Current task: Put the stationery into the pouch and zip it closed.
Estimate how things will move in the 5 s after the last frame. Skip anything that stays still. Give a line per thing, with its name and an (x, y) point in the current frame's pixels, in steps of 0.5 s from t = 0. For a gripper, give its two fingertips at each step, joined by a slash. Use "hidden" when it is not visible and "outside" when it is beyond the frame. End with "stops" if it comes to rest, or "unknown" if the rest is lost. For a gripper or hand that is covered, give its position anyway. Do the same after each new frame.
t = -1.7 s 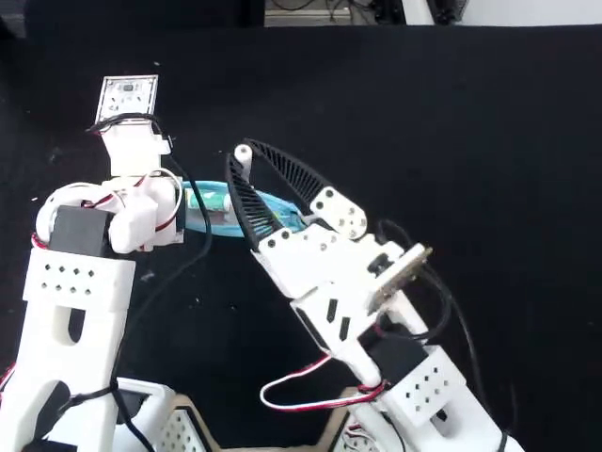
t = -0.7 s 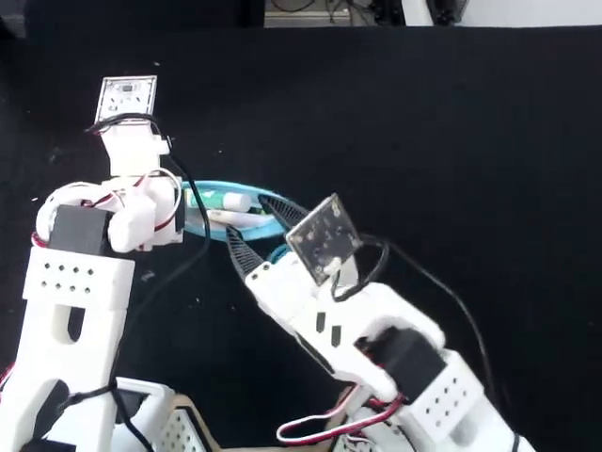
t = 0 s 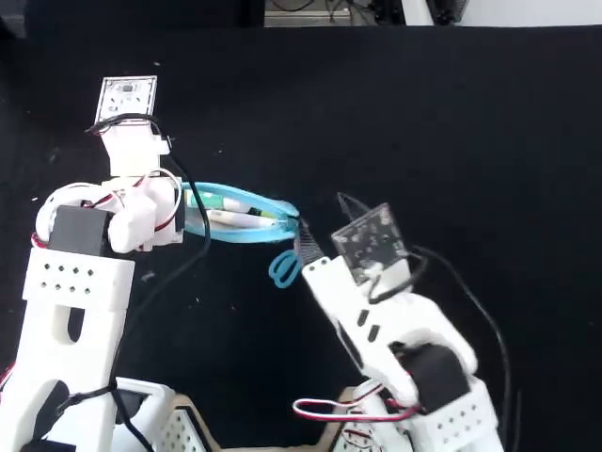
right gripper: (300, 218)/(339, 194) (296, 238)/(330, 209) (292, 257)/(322, 223) (294, 247)/(317, 221) (295, 236)/(311, 217) (291, 232)/(303, 218) (290, 237)/(308, 213) (290, 243)/(313, 208) (288, 248)/(313, 212) (288, 249)/(307, 227) (292, 245)/(307, 225)

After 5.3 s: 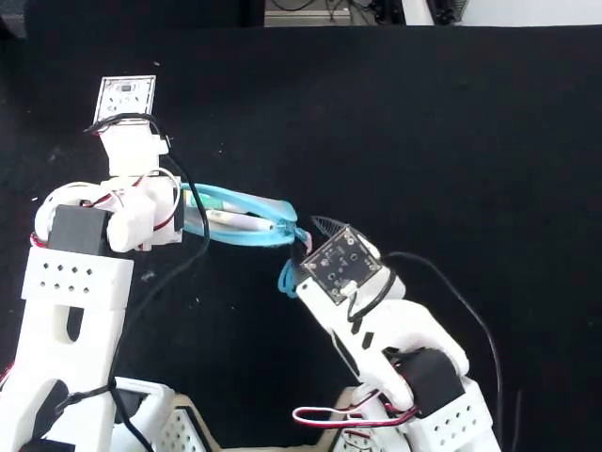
blue mesh zipper pouch: (222, 214) (222, 214) (223, 214) (223, 214) (222, 207) (221, 196) (219, 182) (216, 176) stops
white marker pen: (238, 221) (239, 221) (240, 221) (241, 220) (241, 216) (239, 206) (237, 192) (234, 185) stops
green and white glue stick: (216, 204) (217, 204) (217, 204) (217, 203) (217, 198) (217, 188) (217, 174) (216, 170) (214, 173) (215, 169) (218, 167)
left gripper: (156, 207)/(149, 200) (157, 207)/(149, 200) (158, 207)/(150, 200) (158, 207)/(150, 200) (158, 199)/(150, 192) (160, 184)/(147, 178) (163, 163)/(140, 160) (167, 144)/(126, 147) (163, 149)/(106, 153) (152, 172)/(101, 168) (155, 174)/(104, 170)
right gripper: (293, 245)/(311, 218) (295, 239)/(310, 218) (298, 232)/(309, 218) (302, 227)/(310, 215) (305, 218)/(314, 207) (301, 206)/(310, 195) (292, 191)/(301, 182) (286, 179)/(294, 170) (282, 169)/(290, 161) (278, 162)/(287, 154) (278, 157)/(287, 149)

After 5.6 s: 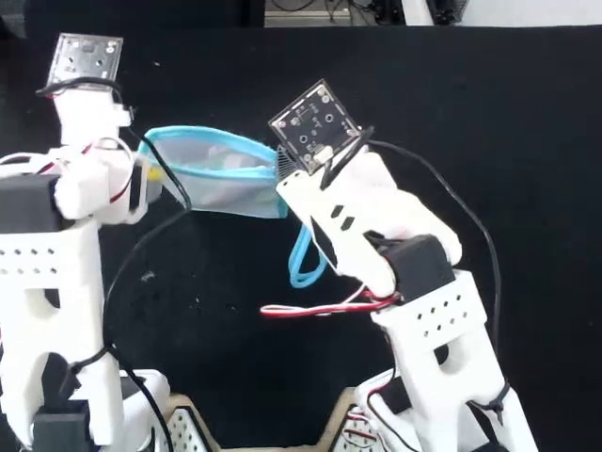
blue mesh zipper pouch: (213, 172) (233, 140) (223, 128) (211, 130) (211, 131) (217, 129) (230, 125) (215, 131) stops
green and white glue stick: (220, 166) hidden (232, 138) (224, 140) (224, 140) (227, 140) hidden (224, 142) (226, 142) (226, 142) (231, 138)
left gripper: (158, 178)/(108, 172) (203, 146)/(147, 141) (198, 138)/(141, 135) (187, 141)/(130, 137) (187, 141)/(130, 137) (188, 139)/(130, 137) (189, 138)/(130, 137) (188, 139)/(130, 137) (188, 139)/(130, 137) (188, 139)/(130, 137) (198, 141)/(140, 138)
right gripper: (278, 151)/(287, 143) (258, 160)/(267, 152) (243, 185)/(252, 175) (234, 199)/(245, 188) (234, 207)/(255, 190) (230, 204)/(268, 175) (260, 183)/(277, 172) (260, 186)/(279, 173) (259, 183)/(286, 162) (243, 194)/(268, 168) (241, 200)/(266, 177)

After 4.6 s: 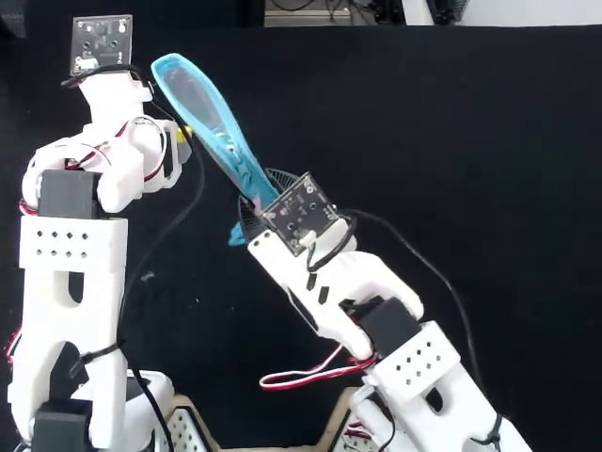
left gripper: (188, 139)/(130, 137) (198, 141)/(140, 138) stops
right gripper: (240, 197)/(264, 169) (245, 197)/(269, 175) (263, 182)/(280, 168) (257, 186)/(276, 169) (251, 191)/(272, 171) (245, 195)/(267, 172) (242, 184)/(264, 162) (242, 187)/(263, 165) (245, 188)/(265, 169) (246, 184)/(265, 167) (243, 175)/(262, 158)

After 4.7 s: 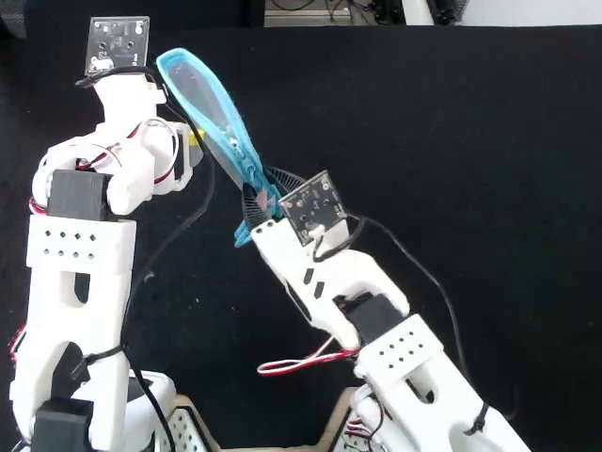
right gripper: (245, 184)/(263, 167) (243, 169)/(262, 153) (243, 169)/(262, 153) (243, 182)/(262, 166) (244, 185)/(262, 169) (244, 183)/(262, 167) (244, 180)/(262, 164) (248, 177)/(264, 163) (252, 173)/(267, 162) (256, 164)/(269, 155) (250, 135)/(261, 124)

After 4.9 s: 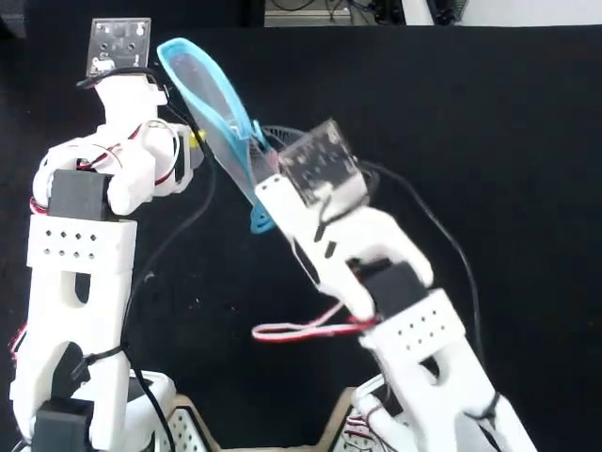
blue mesh zipper pouch: (218, 121) (228, 121) (227, 124) (220, 134) (196, 165) stops
left gripper: (201, 143)/(142, 139) (173, 151)/(113, 153) (195, 176)/(140, 174) (215, 199)/(166, 192) (223, 210)/(187, 202) stops
right gripper: (251, 137)/(262, 127) (247, 125)/(258, 114) (252, 125)/(262, 113) (254, 130)/(265, 116) (246, 166)/(261, 145) (252, 234)/(270, 216) (245, 237)/(264, 218) (237, 240)/(258, 219) (230, 241)/(253, 220) (229, 237)/(250, 219) (228, 234)/(246, 218)

